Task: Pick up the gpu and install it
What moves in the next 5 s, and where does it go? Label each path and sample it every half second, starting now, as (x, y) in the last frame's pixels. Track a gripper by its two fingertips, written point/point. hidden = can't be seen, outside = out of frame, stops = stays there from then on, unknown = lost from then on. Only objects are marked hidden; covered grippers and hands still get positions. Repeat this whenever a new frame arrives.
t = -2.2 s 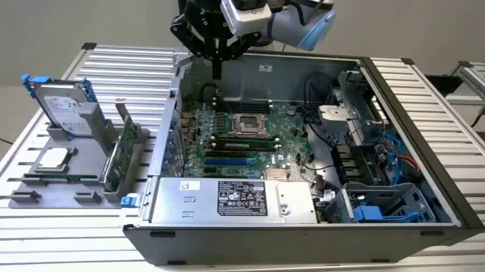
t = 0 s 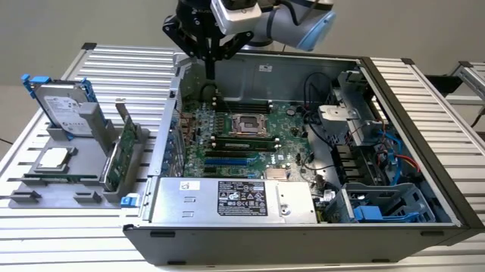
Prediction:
gripper: (210, 76)/(210, 76) (207, 75)/(207, 75) (204, 75)/(204, 75) (201, 75)/(201, 75) (197, 75)/(197, 75) (192, 75)/(192, 75) (187, 75)/(187, 75) (182, 75)/(182, 75) (178, 75)/(178, 75) (172, 75)/(172, 75) (167, 75)/(167, 75)

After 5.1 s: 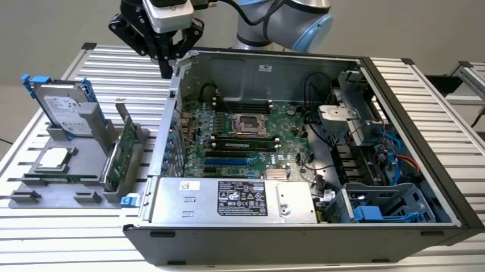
gripper: (166, 75)/(166, 75) (159, 75)/(159, 75) (153, 75)/(153, 75) (146, 74)/(146, 74) (139, 74)/(139, 74) (132, 74)/(132, 74) (125, 74)/(125, 74) (119, 74)/(119, 74) (113, 74)/(113, 74) (106, 74)/(106, 74) (100, 73)/(100, 73)

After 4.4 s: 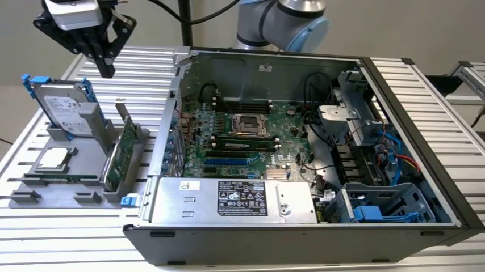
gripper: (107, 74)/(107, 74) (101, 73)/(101, 73) (96, 73)/(96, 73) (95, 73)/(95, 73) (94, 74)/(94, 74) (92, 77)/(92, 77) (91, 81)/(91, 81) (89, 84)/(89, 84) (88, 86)/(88, 86) (86, 89)/(86, 89) (85, 91)/(85, 91)

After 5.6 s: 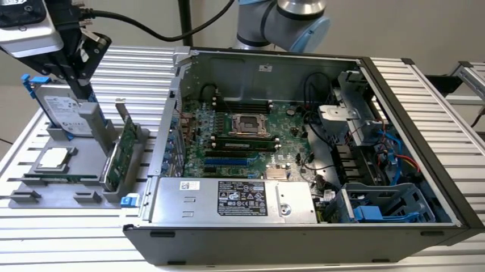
gripper: (83, 94)/(83, 94) (82, 97)/(82, 97) (80, 100)/(80, 100) (79, 102)/(79, 102) (78, 105)/(78, 105) (77, 107)/(77, 107) (75, 107)/(75, 107) (75, 107)/(75, 107) (75, 107)/(75, 107) (75, 107)/(75, 107) (103, 103)/(38, 98)

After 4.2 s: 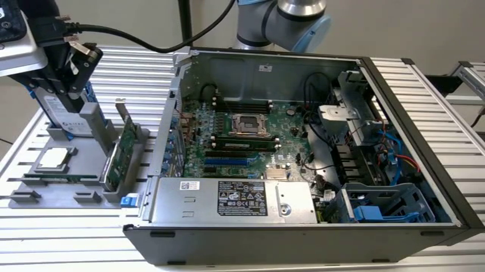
gripper: (75, 107)/(75, 107) (103, 103)/(38, 98) (103, 103)/(38, 98) (103, 103)/(38, 98) (103, 103)/(38, 99) (103, 104)/(39, 99) (103, 104)/(39, 100) (104, 105)/(40, 101) (104, 106)/(40, 102) (105, 108)/(42, 104) (106, 109)/(43, 105)

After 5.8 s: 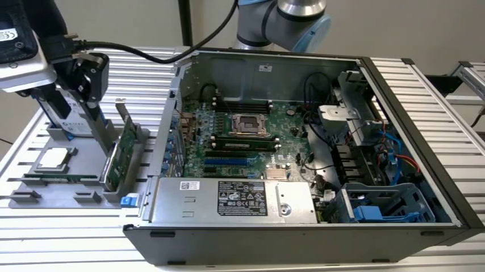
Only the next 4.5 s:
gripper: (106, 111)/(44, 107) (107, 113)/(45, 109) (108, 114)/(46, 111) (109, 116)/(47, 112) (109, 118)/(48, 114) (110, 120)/(50, 116) (110, 121)/(50, 117) (111, 122)/(51, 118) (112, 123)/(52, 120) (113, 126)/(54, 122)

